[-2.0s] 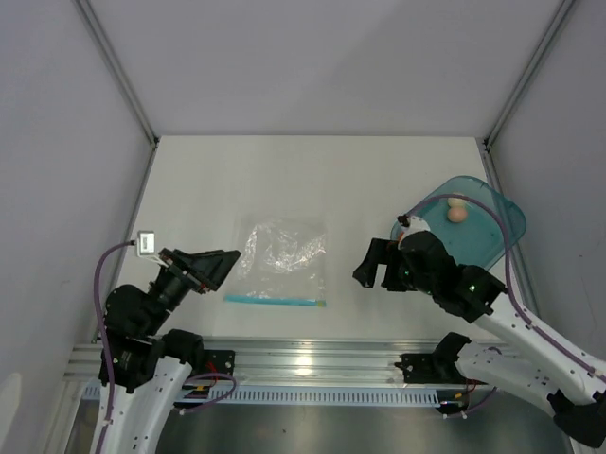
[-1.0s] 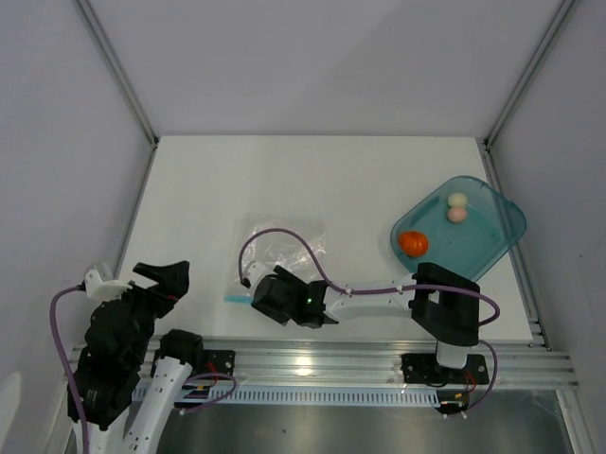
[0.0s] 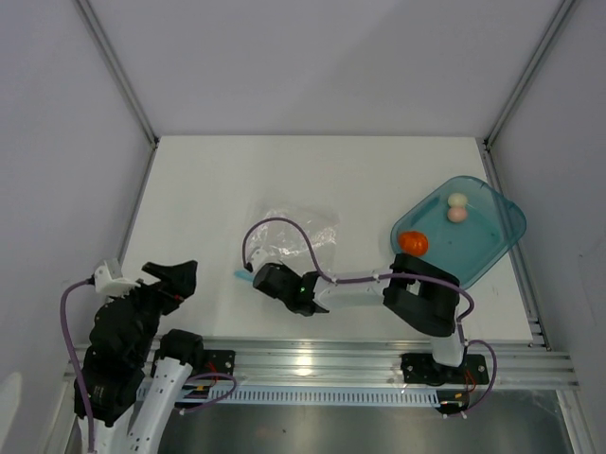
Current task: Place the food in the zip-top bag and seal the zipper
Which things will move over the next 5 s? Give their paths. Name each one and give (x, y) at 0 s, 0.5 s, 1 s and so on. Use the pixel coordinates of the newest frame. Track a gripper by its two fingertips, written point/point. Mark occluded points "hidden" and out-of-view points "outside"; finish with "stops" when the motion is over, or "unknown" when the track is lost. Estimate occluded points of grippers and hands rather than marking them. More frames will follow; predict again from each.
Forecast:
clear zip-top bag with blue zipper: (291, 246) (289, 229) (278, 234) (272, 242) (270, 238) (260, 232) (269, 254) stops
robot's left gripper: (170, 278)/(193, 261) (212, 265)/(231, 261) (231, 263)/(247, 261) (239, 259)/(254, 255) (246, 245)/(247, 244) (255, 227)/(255, 227) (284, 257)/(284, 257) (285, 251)/(285, 251) stops
robot's right gripper: (288, 280)/(288, 280) (278, 231)/(278, 231) (271, 241)/(271, 241) (265, 248)/(265, 248) (268, 244)/(268, 244) (300, 234)/(300, 234) (312, 246)/(333, 245) (391, 217)/(420, 232) (414, 235)/(433, 259) (409, 233)/(424, 256) (412, 234)/(419, 247)

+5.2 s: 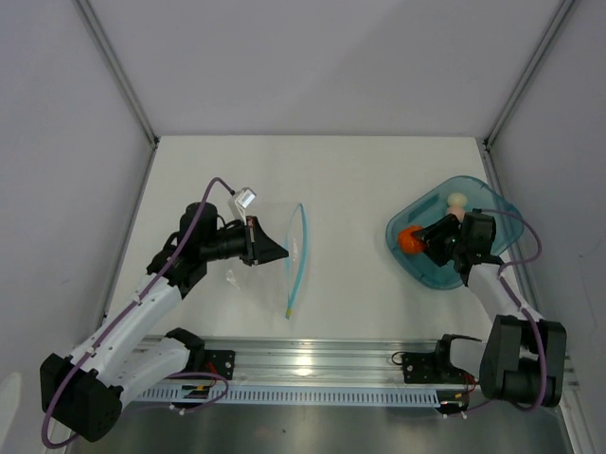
clear zip-top bag with blue zipper: (265, 256) (263, 258) (263, 263) (267, 276) (268, 282) (271, 278) (274, 274) (277, 272) (282, 273) (287, 274) (288, 274)
small orange pumpkin: (412, 239) (354, 233) (308, 263) (303, 252) (298, 253) (295, 265) (272, 274) (257, 276) stops
robot's left gripper: (288, 253)/(288, 253) (287, 255)/(287, 255) (285, 258)/(285, 258) (289, 264)/(289, 264) (291, 258)/(291, 258) (292, 255)/(292, 255) (292, 256)/(292, 256) (292, 255)/(292, 255) (294, 257)/(294, 257) (306, 259)/(306, 259) (309, 261)/(309, 261)
robot's right gripper: (414, 234)/(422, 246) (355, 232)/(368, 233) (308, 265)/(323, 259) (300, 248)/(316, 245) (296, 250)/(312, 249) (298, 266)/(314, 262) (300, 263)/(327, 257) (392, 196)/(419, 206) (442, 204)/(467, 224) stops

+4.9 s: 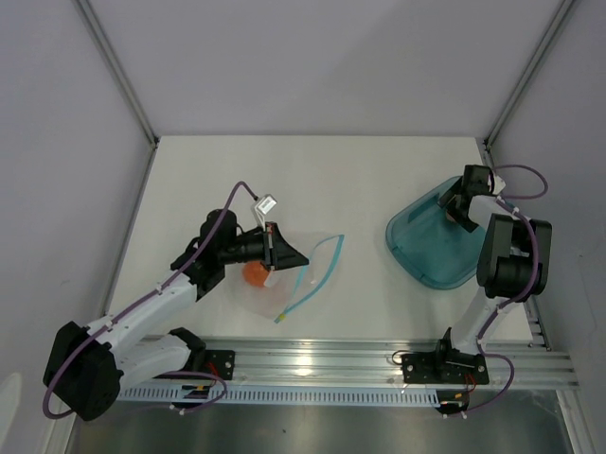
brown egg: (455, 214) (455, 214) (456, 215) (454, 214) hidden (349, 268) (318, 272) (300, 277) (290, 277) (290, 274) (287, 265)
robot's right gripper: (445, 207)/(463, 224) (449, 207)/(466, 222) (451, 210)/(463, 220) (436, 196)/(450, 207) (391, 217)/(406, 220) (328, 293)/(340, 285) (307, 284)/(321, 277) (301, 276)/(321, 266) (306, 268)/(333, 256) (390, 209)/(419, 215) (441, 202)/(465, 220)

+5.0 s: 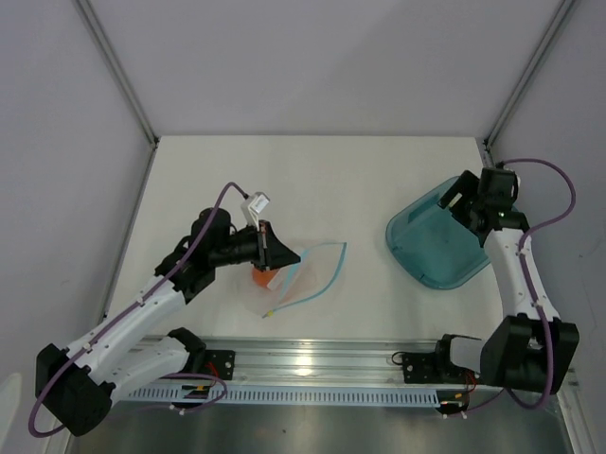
cream egg: (457, 201) (457, 201) (458, 201) (459, 202) (460, 206) (436, 215) (384, 226) (337, 259) (310, 270) (292, 270) (292, 271)
robot's right gripper: (442, 202)/(465, 220) (455, 200)/(473, 220) (456, 196)/(469, 216) (455, 197)/(465, 215) (458, 199)/(465, 211) (452, 202)/(460, 214) (384, 218)/(396, 223) (326, 275)/(340, 271) (317, 272)/(332, 268) (308, 263)/(335, 256) (326, 272)/(347, 268)

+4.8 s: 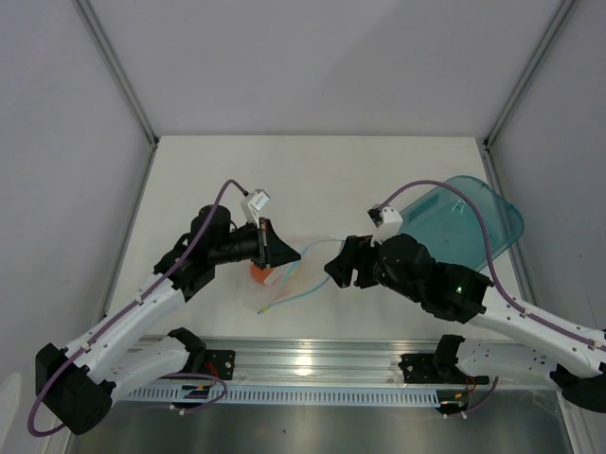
clear zip-top bag with blue zipper: (288, 271) (286, 273) (286, 281) (303, 276) (319, 263) (331, 250) (328, 246) (324, 244) (325, 249) stops
small orange pumpkin: (264, 270) (265, 271) (264, 279) (279, 276) (305, 269) (327, 268) (327, 268) (324, 270) (325, 273) (327, 281) (327, 283)
brown egg: (282, 266) (277, 275) (281, 277) (297, 271) (329, 259) (344, 254) (335, 252) (331, 255) hidden hidden hidden
cream egg: (292, 270) (292, 273) (290, 275) (305, 274) (328, 267) (345, 259) (338, 256) (332, 256) hidden hidden hidden
robot's left gripper: (300, 256)/(300, 256) (299, 258)/(299, 258) (302, 268)/(302, 268) (261, 251)/(279, 268) (260, 261)/(277, 282) (285, 254)/(303, 274) (304, 245)/(321, 268) (303, 247)/(327, 265) (329, 245)/(329, 245) (328, 243)/(328, 243) (323, 241)/(323, 241)
robot's right gripper: (326, 267)/(348, 262) (324, 268)/(336, 266) (332, 252)/(332, 252) (342, 253)/(342, 253) (362, 239)/(362, 239) (355, 216)/(356, 217) (341, 211)/(343, 211) (330, 201)/(335, 202) (312, 200)/(337, 203) (355, 228)/(378, 223) (323, 303)/(340, 285)

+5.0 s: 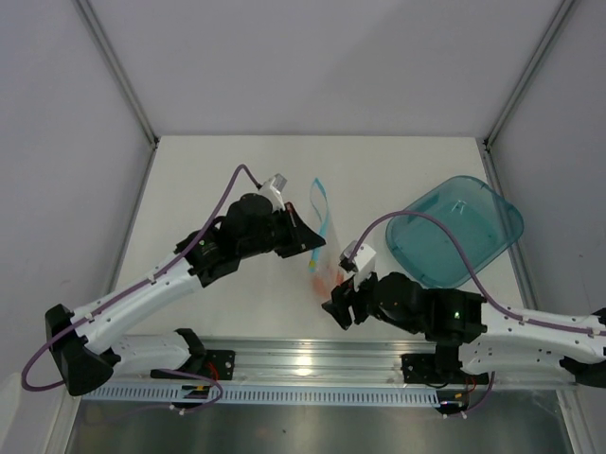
clear zip-top bag with blue zipper: (326, 250) (325, 246) (324, 244) (323, 244) (334, 251) (316, 295) (314, 312) (312, 310) (309, 312) stops
small orange pumpkin: (328, 283) (322, 280) (319, 278) (324, 275) (335, 283) (326, 326) (325, 341) (329, 335) (328, 333) stops
robot's left gripper: (323, 241)/(323, 241) (322, 246)/(322, 246) (322, 245)/(322, 245) (311, 252)/(319, 246) (266, 229)/(288, 236) (292, 234)/(303, 273) (319, 266)/(321, 297) (320, 290)/(320, 290) (314, 295)/(314, 295) (315, 296)/(315, 296) (316, 276)/(318, 292)
robot's right gripper: (323, 303)/(340, 285) (315, 275)/(336, 260) (307, 273)/(331, 257) (328, 258)/(328, 258) (346, 246)/(346, 246) (322, 283)/(322, 283) (320, 294)/(320, 294) (324, 290)/(324, 288) (326, 298)/(327, 292) (323, 294)/(323, 294) (321, 282)/(321, 282)

